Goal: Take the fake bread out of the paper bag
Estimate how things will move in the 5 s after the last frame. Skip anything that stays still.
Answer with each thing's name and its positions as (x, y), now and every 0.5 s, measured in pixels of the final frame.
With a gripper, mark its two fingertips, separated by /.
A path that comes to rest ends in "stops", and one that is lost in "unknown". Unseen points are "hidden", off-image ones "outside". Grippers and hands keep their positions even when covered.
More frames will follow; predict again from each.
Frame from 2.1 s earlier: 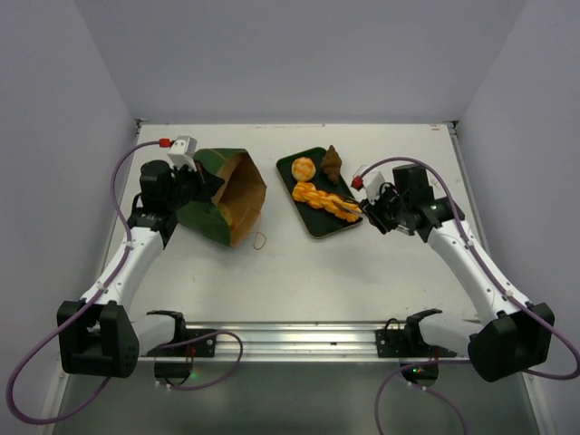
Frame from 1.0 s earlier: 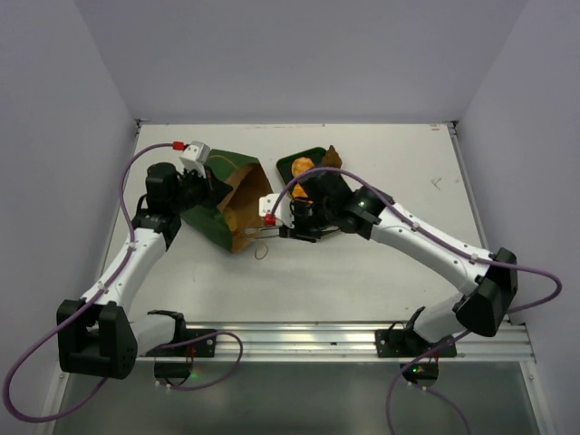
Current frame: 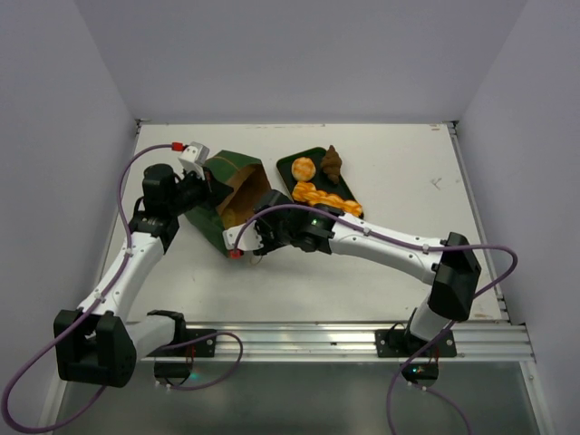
green paper bag: (229, 198) (229, 198) (226, 196) (223, 194) (218, 189) (219, 189) (220, 190) (221, 192) (222, 193) (224, 194) (227, 197)
tan bread slice: (226, 216) (227, 214) (232, 211) (239, 208) (254, 189) (300, 159) (324, 175) (325, 183) stops
metal tongs: (263, 226) (260, 223) (269, 223) (280, 222) (298, 211) (340, 185) (355, 193) (353, 204) (353, 206) (353, 204) (351, 200)
robot's left gripper: (233, 188)/(233, 188) (232, 187)/(232, 187) (227, 184)/(227, 184) (220, 179)/(220, 179) (213, 172)/(213, 172) (213, 171)/(213, 171) (216, 173)/(216, 173) (218, 176)/(218, 176) (219, 177)/(219, 177) (222, 177)/(222, 177) (226, 179)/(226, 179)
robot's right gripper: (272, 233)/(268, 221) (272, 230)/(270, 224) (279, 220)/(278, 214) (296, 223)/(296, 217) (314, 212)/(315, 205) (355, 191)/(358, 185) (363, 200)/(365, 195) (362, 216)/(365, 211) (362, 220)/(365, 211) (358, 214)/(363, 203) (354, 211)/(359, 201)

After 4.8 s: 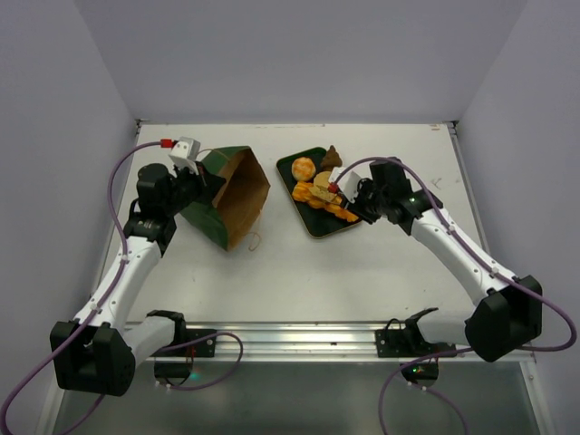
green paper bag: (226, 196) (229, 200) (228, 207) (229, 208) (228, 208) (226, 209) (224, 210) (227, 207) stops
metal tongs: (353, 202) (345, 195) (315, 229) (292, 228) (273, 230) (261, 229) (269, 236) (292, 223) (296, 220) stops
robot's left gripper: (225, 179)/(225, 179) (230, 188)/(230, 188) (232, 196)/(232, 196) (233, 197)/(233, 197) (233, 197)/(233, 197) (228, 197)/(228, 197) (230, 202)/(230, 202) (228, 197)/(238, 202) (213, 188)/(231, 194) (171, 196)/(193, 184) (178, 203)/(181, 201)
robot's right gripper: (356, 211)/(360, 200) (348, 202)/(352, 192) (329, 232)/(328, 220) (305, 233)/(305, 222) (275, 237)/(277, 228) (260, 238)/(263, 230) (273, 248)/(275, 242) (290, 228)/(292, 223) (295, 222)/(297, 217) stops

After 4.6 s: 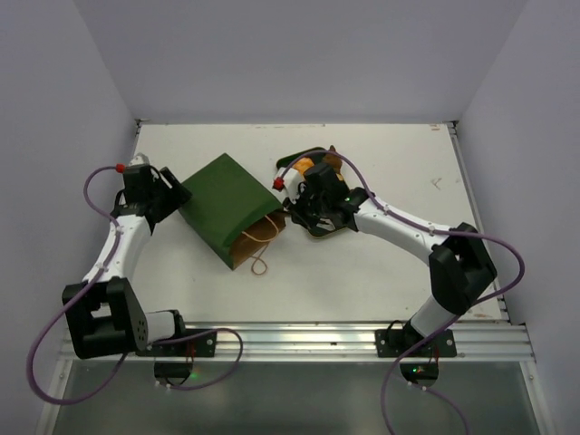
green paper bag: (231, 210) (227, 205) (223, 200) (224, 201) (232, 204) (238, 206) (237, 202) (241, 207) (241, 208) (232, 208) (232, 205)
robot's left gripper: (173, 207)/(189, 194) (179, 201)/(179, 201) (174, 190)/(174, 190) (184, 204)/(184, 204) (183, 185)/(183, 185) (196, 203)/(197, 202) (196, 192)/(196, 192) (200, 211)/(207, 206) (185, 194)/(206, 188) (219, 198)/(244, 209) (205, 213)/(233, 222)
robot's right gripper: (293, 220)/(296, 215) (292, 221)/(295, 217) (290, 218)/(293, 214) (290, 216)/(293, 212) (290, 217)/(293, 213) (291, 216)/(295, 212) (292, 215)/(296, 211) (292, 215)/(295, 211) (292, 219)/(294, 215) (281, 217)/(283, 213) (282, 214)/(285, 210)

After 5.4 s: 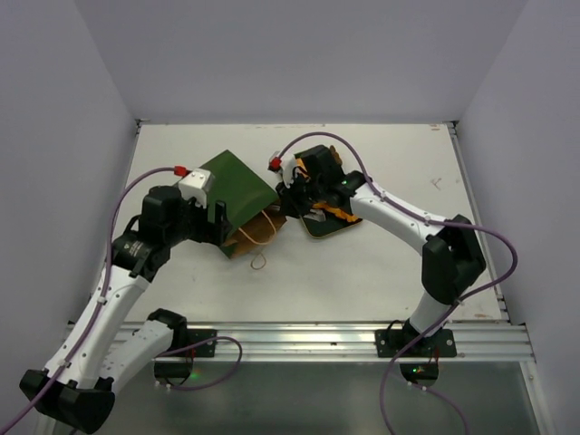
green paper bag: (230, 203) (225, 194) (224, 193) (221, 195) (222, 200) (224, 206) (225, 207) (226, 208) (228, 209) (231, 212) (232, 213)
metal tongs: (286, 210) (282, 201) (282, 201) (286, 209) (277, 216) (264, 223) stops
robot's left gripper: (204, 216)/(231, 225) (212, 222)/(237, 232) (219, 210)/(229, 213) (223, 207)/(223, 207) (225, 214)/(225, 214) (228, 221)/(228, 221) (230, 222)/(230, 222) (229, 222)/(229, 222) (230, 223)/(230, 223) stops
robot's right gripper: (281, 212)/(283, 208) (276, 202)/(279, 198) (275, 202)/(278, 198) (281, 213)/(284, 208) (268, 217)/(269, 211) (274, 216)/(273, 210) (274, 220)/(272, 210) (270, 222)/(268, 209) (269, 227)/(266, 215) stops

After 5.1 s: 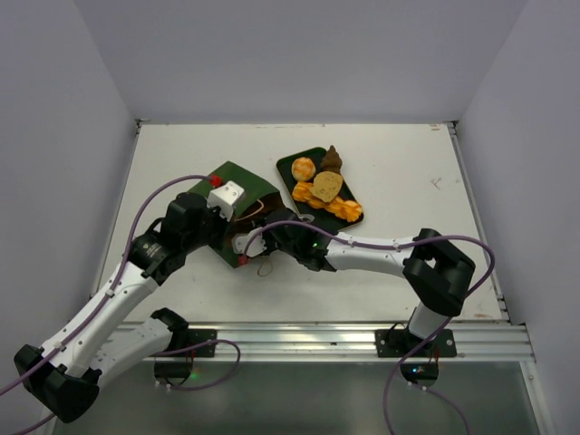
metal tongs: (263, 224) (263, 223) (265, 223) (272, 225) (274, 226) (272, 226) (268, 225) (263, 226) (258, 226) (262, 225) (282, 223)
robot's right gripper: (271, 225)/(268, 212) (270, 224)/(268, 213) (273, 224)/(272, 218) (282, 223)/(281, 218) (284, 230)/(283, 219) (283, 228)/(281, 215) (280, 227)/(278, 214) (275, 230)/(272, 216) (270, 229)/(268, 217) (273, 225)/(272, 221) (300, 224)/(300, 219)

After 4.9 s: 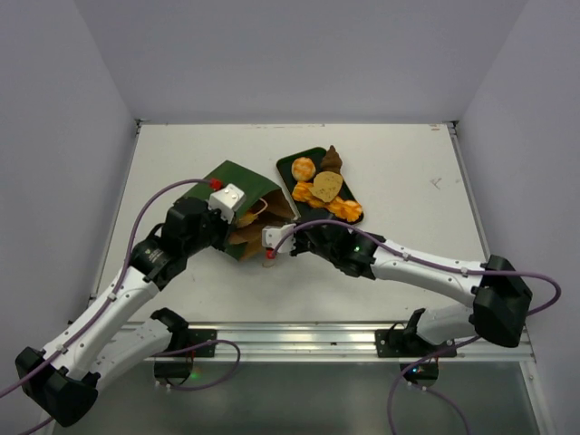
green paper bag: (237, 209) (230, 201) (224, 194) (220, 189) (230, 193) (232, 195) (233, 197) (235, 198) (240, 201) (239, 204) (240, 214)
orange oval bread roll: (241, 217) (257, 215) (270, 213) (297, 205) (314, 219) (315, 216) (316, 216) (318, 220) stops
metal tongs: (280, 223) (298, 222) (315, 222) (343, 219) (351, 229) (350, 227) (349, 226) (355, 227) (350, 227) (311, 223) (291, 220)
robot's left gripper: (236, 225)/(236, 225) (229, 216)/(229, 216) (228, 204)/(228, 204) (220, 197)/(220, 197) (222, 201)/(222, 201) (223, 204)/(223, 204) (224, 205)/(224, 205) (226, 206)/(226, 206) (234, 212)/(234, 212) (239, 215)/(239, 215) (217, 210)/(236, 221)
robot's right gripper: (298, 223)/(298, 219) (322, 229)/(322, 224) (339, 225)/(340, 220) (368, 228)/(370, 223) (372, 236)/(373, 231) (369, 235)/(371, 228) (370, 238)/(372, 224) (375, 238)/(378, 224) (352, 233)/(355, 220) (315, 230)/(317, 221) (302, 219)/(304, 212)

